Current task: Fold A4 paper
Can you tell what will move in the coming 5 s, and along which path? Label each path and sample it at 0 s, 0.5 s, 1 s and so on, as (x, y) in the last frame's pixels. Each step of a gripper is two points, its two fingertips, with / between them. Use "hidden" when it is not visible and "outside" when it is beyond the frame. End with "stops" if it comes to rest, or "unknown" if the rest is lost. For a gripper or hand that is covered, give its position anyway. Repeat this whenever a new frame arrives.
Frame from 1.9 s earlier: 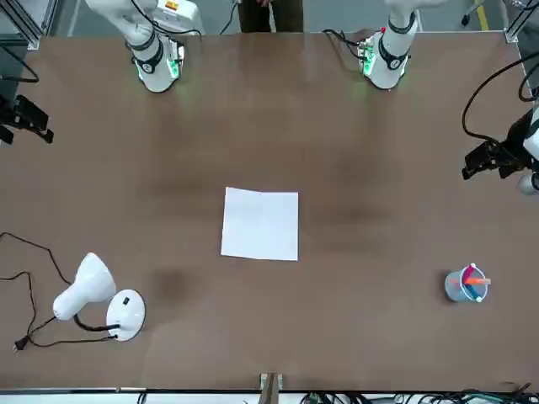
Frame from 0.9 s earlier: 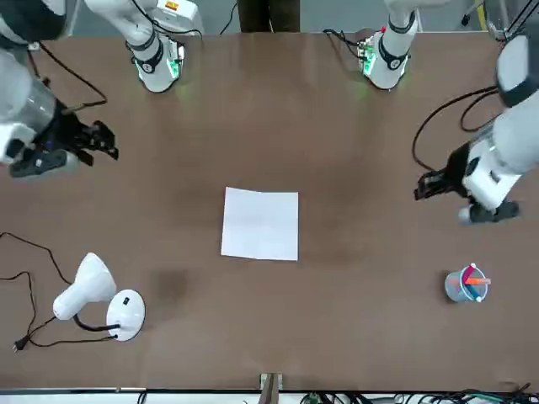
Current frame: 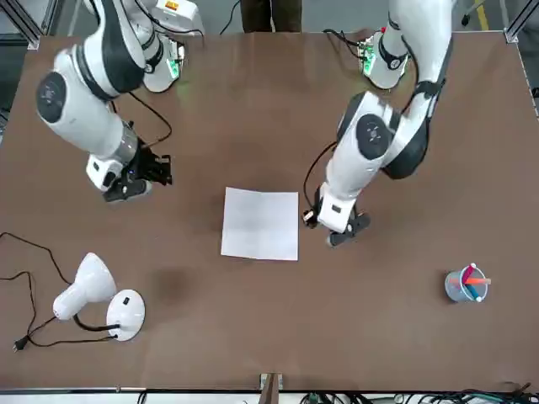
left gripper: (171, 185)/(171, 177) (186, 195)/(189, 183) (205, 207)/(207, 195) (216, 210)/(218, 199) (217, 213)/(220, 202) (221, 212)/(224, 202) (224, 214)/(226, 204) (225, 216)/(227, 207) (226, 215)/(228, 207) (228, 212)/(230, 206) (231, 209)/(232, 204)
right gripper: (309, 227)/(304, 221) (290, 241)/(285, 235) (287, 250)/(283, 244) (284, 251)/(280, 245) stops

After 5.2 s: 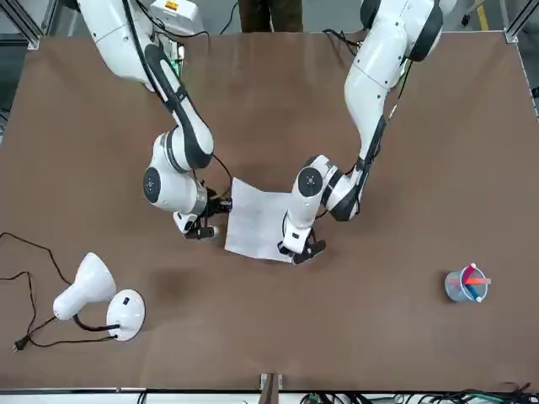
white A4 paper sheet: (262, 223) (269, 223) (276, 224) stops
left gripper: (232, 208)/(232, 204) (245, 204)/(245, 200) (260, 202)/(260, 199) (265, 201)/(265, 198) (268, 200)/(268, 197) (270, 200)/(270, 197) (271, 204)/(271, 200) (273, 217)/(273, 214) (268, 230)/(268, 226) (268, 236)/(268, 233) (268, 243)/(268, 239)
right gripper: (282, 253)/(279, 248) (282, 253)/(279, 248) (282, 253)/(279, 248) (289, 255)/(285, 250) (297, 256)/(293, 251) (309, 263)/(304, 257) (323, 279)/(318, 274) (335, 292)/(330, 285) (349, 298)/(344, 290) (373, 286)/(369, 277) (396, 274)/(393, 265)

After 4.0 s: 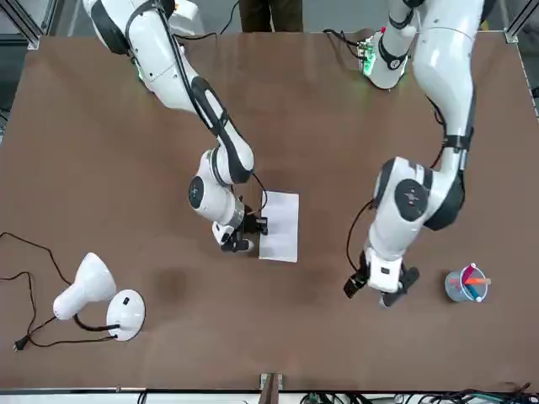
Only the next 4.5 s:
left gripper: (268, 230)/(268, 226) (268, 236)/(268, 233) (268, 243)/(268, 239) (267, 248)/(267, 244) (257, 249)/(258, 242) (248, 250)/(249, 240) (195, 221)/(196, 211) (119, 174)/(121, 166) (78, 154)/(80, 146) (65, 152)/(67, 144)
right gripper: (349, 298)/(344, 290) (373, 286)/(369, 277) (396, 274)/(393, 265) (417, 259)/(414, 249) (427, 232)/(424, 223) (437, 206)/(434, 197) (446, 191)/(443, 183) (451, 186)/(448, 177) stops

